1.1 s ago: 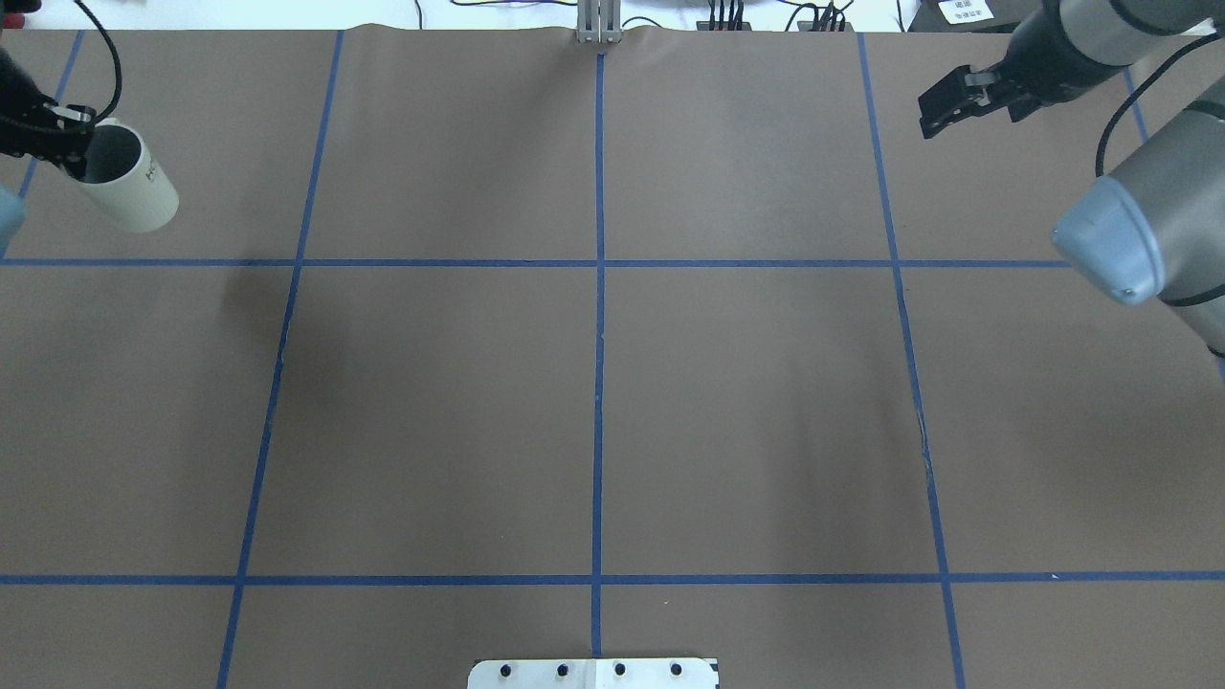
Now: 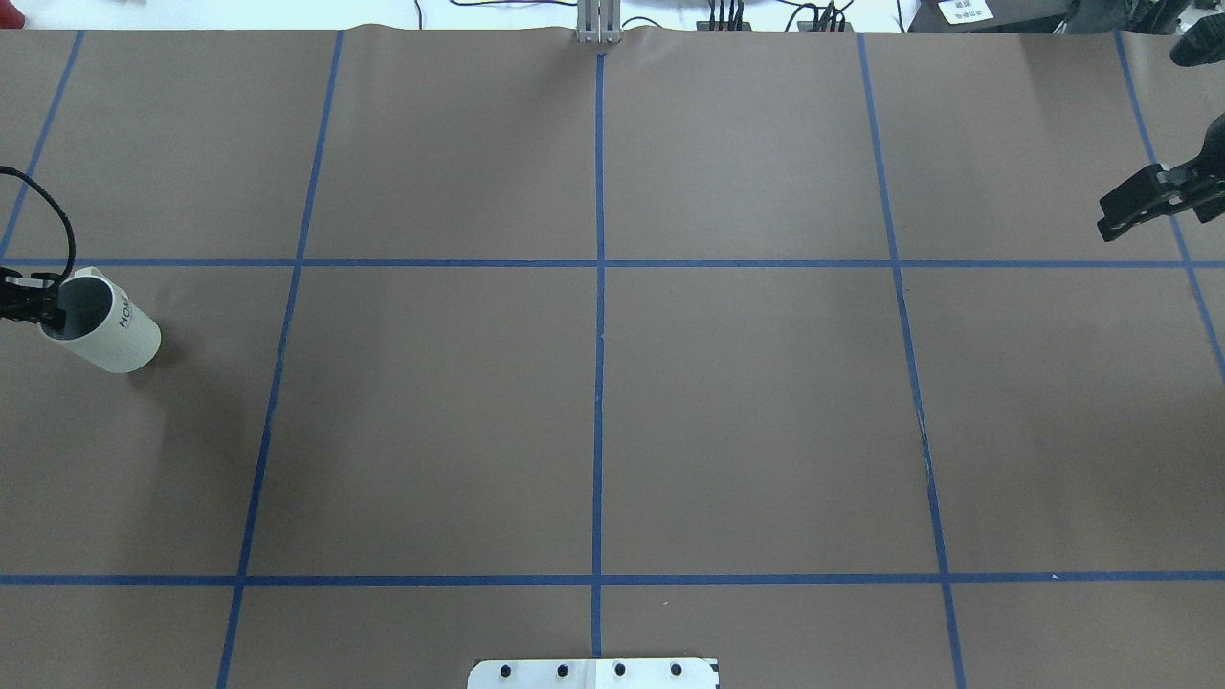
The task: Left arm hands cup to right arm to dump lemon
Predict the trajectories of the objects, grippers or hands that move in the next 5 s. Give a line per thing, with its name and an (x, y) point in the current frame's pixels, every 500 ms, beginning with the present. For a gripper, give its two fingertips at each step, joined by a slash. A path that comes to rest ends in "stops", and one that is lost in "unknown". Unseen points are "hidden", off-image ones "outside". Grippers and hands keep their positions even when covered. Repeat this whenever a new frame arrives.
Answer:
white mug: (101, 320) (107, 331) (112, 342) stops
robot's left gripper: (59, 320)/(63, 320) (47, 342)/(85, 341) outside/(63, 318) outside outside outside outside outside outside outside outside
robot's right gripper: (1102, 234)/(1189, 217) (1121, 259)/(1208, 244) (1136, 261)/(1223, 245) outside outside outside outside stops

